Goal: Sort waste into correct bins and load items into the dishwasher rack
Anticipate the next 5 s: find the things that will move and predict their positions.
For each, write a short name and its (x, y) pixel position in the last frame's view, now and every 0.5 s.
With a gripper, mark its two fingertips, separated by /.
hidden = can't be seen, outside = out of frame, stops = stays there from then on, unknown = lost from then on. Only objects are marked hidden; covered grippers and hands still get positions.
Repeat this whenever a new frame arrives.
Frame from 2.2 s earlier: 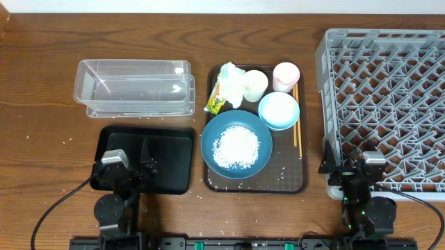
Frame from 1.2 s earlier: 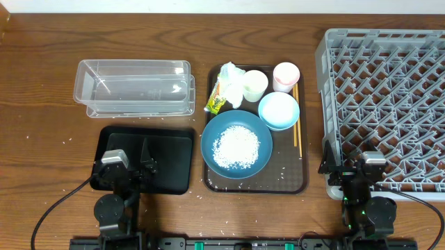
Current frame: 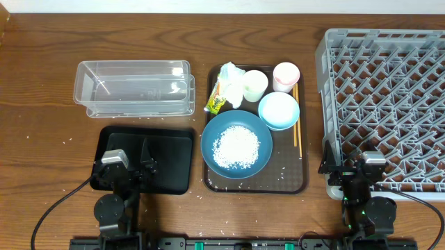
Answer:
robot's left gripper: (116, 145)/(147, 140) (116, 145)/(147, 140) (116, 145)/(147, 140) (116, 145)/(147, 140) (116, 145)/(147, 140) (135, 134)/(164, 139) (142, 129)/(168, 140) (168, 92)/(187, 102) (176, 85)/(191, 96) (136, 95)/(165, 91) (162, 96)/(192, 101)

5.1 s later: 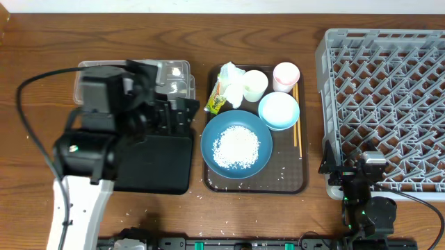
robot's left gripper: (169, 99)/(199, 105) (185, 109)/(219, 117) (194, 112)/(230, 123) (220, 126)/(252, 140) (244, 131)/(273, 148) (249, 139)/(275, 156) (251, 140)/(274, 160) (252, 143)/(273, 161) (250, 149)/(270, 166) (252, 150)/(268, 165) (252, 153)/(264, 164)

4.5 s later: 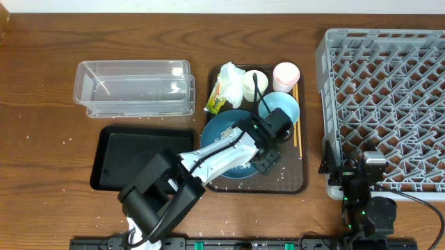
dark blue plate: (236, 144) (236, 140) (236, 138) (236, 138) (236, 137) (235, 134) (232, 133) (227, 134) (216, 125) (193, 122) (170, 131)
white rice: (236, 147) (236, 143) (235, 140) (235, 141) (235, 140) (233, 136) (229, 136) (224, 136) (213, 126) (189, 127) (165, 142)
robot's left gripper: (252, 150)/(268, 165) (252, 153)/(264, 164) (253, 154)/(263, 162) (252, 156)/(261, 164) (248, 157)/(259, 167) (248, 159)/(256, 165) (248, 162)/(251, 165) (249, 159)/(250, 160) (248, 147)/(249, 148) (215, 120)/(216, 120) (190, 113)/(191, 113)

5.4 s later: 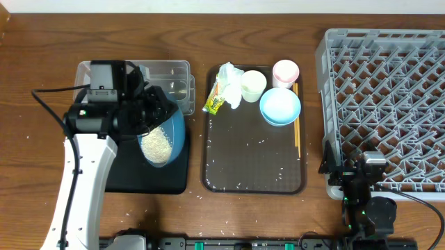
dark blue plate: (159, 132) (159, 139) (156, 139) (152, 139) (149, 139) (147, 138) (136, 142) (133, 143) (130, 143) (146, 138) (176, 130)
white rice: (156, 144) (154, 155) (151, 160) (149, 165) stops
robot's left gripper: (176, 107)/(176, 107) (167, 112)/(167, 112) (156, 113)/(156, 113) (147, 114)/(147, 114) (134, 116)/(134, 115) (130, 111)/(130, 111) (116, 118)/(115, 118) (110, 120)/(110, 119) (105, 120)/(105, 120) (107, 118)/(106, 118) (170, 118)/(170, 118)

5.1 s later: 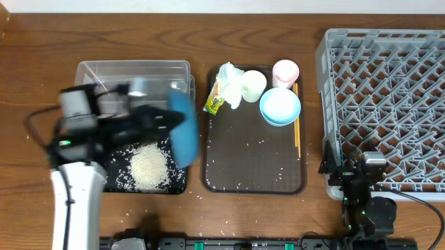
dark blue plate: (182, 128) (220, 127) (236, 130) (236, 136) (237, 143) stops
robot's left gripper: (190, 117)/(190, 117) (251, 138)/(251, 139) (261, 146)/(262, 147) (256, 147)/(268, 154) (206, 98)/(232, 105) (181, 89)/(208, 91) (191, 70)/(220, 73) (190, 63)/(221, 65) (192, 56)/(223, 59) (210, 61)/(241, 67) (219, 71)/(251, 77)

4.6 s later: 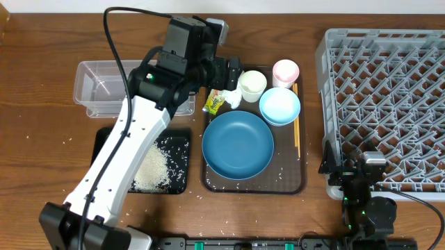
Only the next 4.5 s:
robot's left gripper: (211, 62)/(242, 68) (219, 70)/(251, 76) (213, 59)/(245, 65) (166, 40)/(201, 38) (123, 49)/(139, 42) (109, 53)/(138, 38) (48, 83)/(73, 55) (38, 103)/(59, 72) stops
robot's right gripper: (328, 141)/(366, 142) (328, 141)/(366, 142) (328, 141)/(366, 142) (328, 141)/(366, 142) (328, 141)/(366, 142) (328, 141)/(366, 142) (328, 141)/(366, 142) (325, 137)/(360, 133) (345, 137)/(380, 126) (297, 92)/(329, 78)

